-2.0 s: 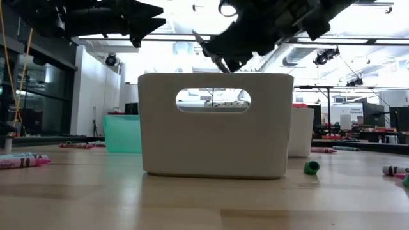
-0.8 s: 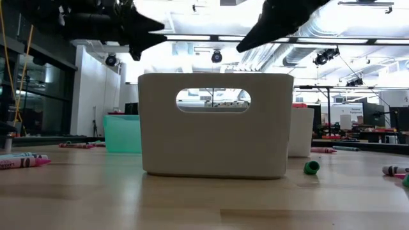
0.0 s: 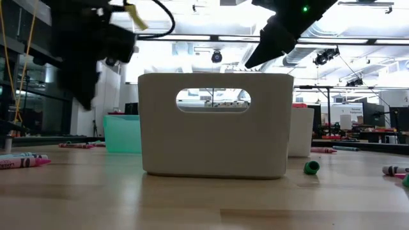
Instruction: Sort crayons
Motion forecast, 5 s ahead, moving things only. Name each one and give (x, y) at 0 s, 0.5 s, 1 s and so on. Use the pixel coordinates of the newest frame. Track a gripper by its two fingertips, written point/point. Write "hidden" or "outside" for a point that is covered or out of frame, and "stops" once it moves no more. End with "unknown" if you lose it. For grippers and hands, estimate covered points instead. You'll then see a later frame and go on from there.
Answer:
gray crayon: (14, 158) (14, 158) (9, 159) (8, 158) (20, 155) (66, 127) (139, 51) (158, 45) (177, 39) (193, 38) (196, 55)
robot's left gripper: (87, 109)/(89, 97) (47, 147)/(48, 144) (37, 162)/(37, 163) (38, 162)/(38, 163) (69, 148)/(69, 148) (116, 109)/(116, 109) (160, 28)/(160, 28) (193, 8)/(193, 8) (193, 16)/(193, 16) (194, 15)/(194, 15) (204, 11)/(204, 11)
robot's right gripper: (247, 66)/(251, 61) (248, 67)/(251, 62) (248, 67)/(252, 62) (248, 67)/(252, 62) (248, 67)/(252, 62) (248, 67)/(252, 62) (247, 68)/(250, 64) (245, 66)/(247, 63) (228, 44)/(230, 45) (230, 47)/(232, 48) (237, 57)/(239, 55)

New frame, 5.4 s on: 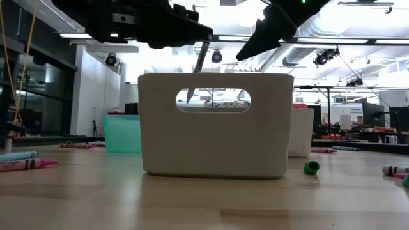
gray crayon: hidden hidden hidden hidden hidden hidden hidden hidden hidden (359, 43) (247, 46)
robot's left gripper: (209, 32)/(209, 32) (215, 49)/(210, 50) (181, 32)/(176, 30) (163, 22)/(160, 18) (163, 25)/(160, 20) (163, 28)/(161, 23) (164, 27)/(162, 22) (164, 31)/(162, 26) (164, 36)/(163, 32) (156, 28)/(155, 23) (154, 18)/(151, 11)
robot's right gripper: (239, 59)/(241, 57) (239, 59)/(241, 57) (246, 67)/(247, 64) (251, 73)/(252, 70) (343, 75)/(348, 91) outside outside outside outside outside (239, 76)/(239, 76)

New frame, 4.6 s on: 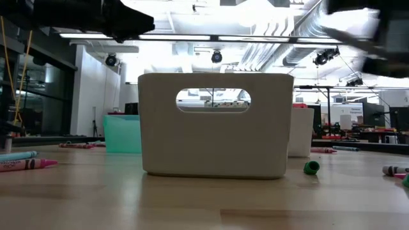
gray crayon: (359, 43) (219, 47) (220, 40) (219, 39) (236, 17) (220, 22) hidden hidden hidden hidden hidden
robot's left gripper: (154, 26)/(153, 21) (156, 17)/(153, 11) (168, 28)/(166, 23) (169, 23)/(167, 17) (169, 22)/(167, 17) (169, 23)/(167, 18) (169, 23)/(167, 18) (169, 23)/(167, 19) (162, 57)/(158, 52) (157, 65)/(155, 61) (158, 64)/(155, 60)
robot's right gripper: (400, 73)/(400, 73) (221, 67)/(221, 67) (215, 53)/(215, 53) (214, 50)/(214, 50) (232, 34)/(232, 34) (218, 36)/(216, 38) (218, 30)/(214, 37) (228, 24)/(223, 30) (236, 59)/(240, 58) (237, 63)/(241, 62) (321, 96)/(324, 104)

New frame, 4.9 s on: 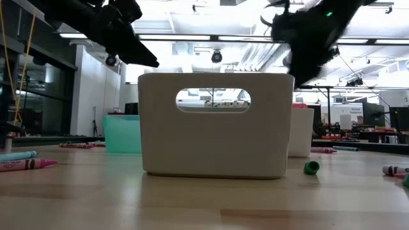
gray crayon: (404, 171) (404, 171) (403, 171) (402, 171) hidden hidden hidden hidden (291, 70) (266, 56) (241, 42)
robot's left gripper: (157, 65)/(155, 60) (157, 65)/(155, 61) (157, 65)/(155, 61) (157, 65)/(155, 61) (157, 65)/(155, 61) (157, 65)/(155, 61) (157, 65)/(155, 61) (155, 68)/(153, 65) (156, 66)/(154, 63) (164, 53)/(162, 49) (174, 20)/(168, 13)
robot's right gripper: (283, 93)/(285, 97) (391, 128)/(407, 138) (403, 168)/outside (393, 154)/(408, 158) outside outside outside (327, 90)/(327, 90) (282, 59)/(282, 59) outside (224, 10)/(224, 10)

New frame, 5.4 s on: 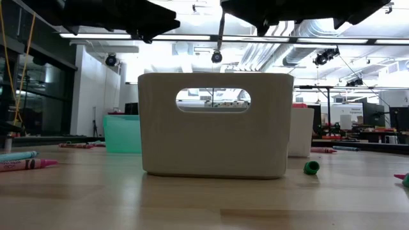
gray crayon: (221, 31) (221, 31) (221, 31) (217, 34) (214, 37) (224, 27) (231, 17) (227, 15) hidden hidden hidden
robot's right gripper: (224, 8)/(224, 8) (224, 8)/(224, 8) (224, 8)/(224, 8) (219, 16)/(219, 16) (216, 18)/(216, 18) (220, 1)/(220, 1) outside outside outside outside (265, 60)/(272, 57)

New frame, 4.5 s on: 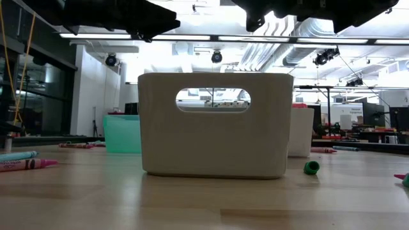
robot's left gripper: (179, 23)/(176, 17) (179, 26)/(175, 19) (178, 28)/(175, 20) (178, 30)/(174, 23) (178, 31)/(174, 23) (167, 52)/(167, 48) (146, 63)/(147, 60) (149, 67)/(151, 64) (153, 35)/(151, 29) (152, 31)/(150, 24) (152, 30)/(150, 23)
robot's right gripper: outside (265, 60)/(272, 57) (289, 120)/(296, 120) (310, 139)/(317, 139) (308, 151)/(315, 151) (318, 151)/(319, 151) (317, 138)/(318, 138) (251, 84)/(251, 84) (210, 44)/(210, 44) (208, 37)/(208, 37) (207, 32)/(207, 32)

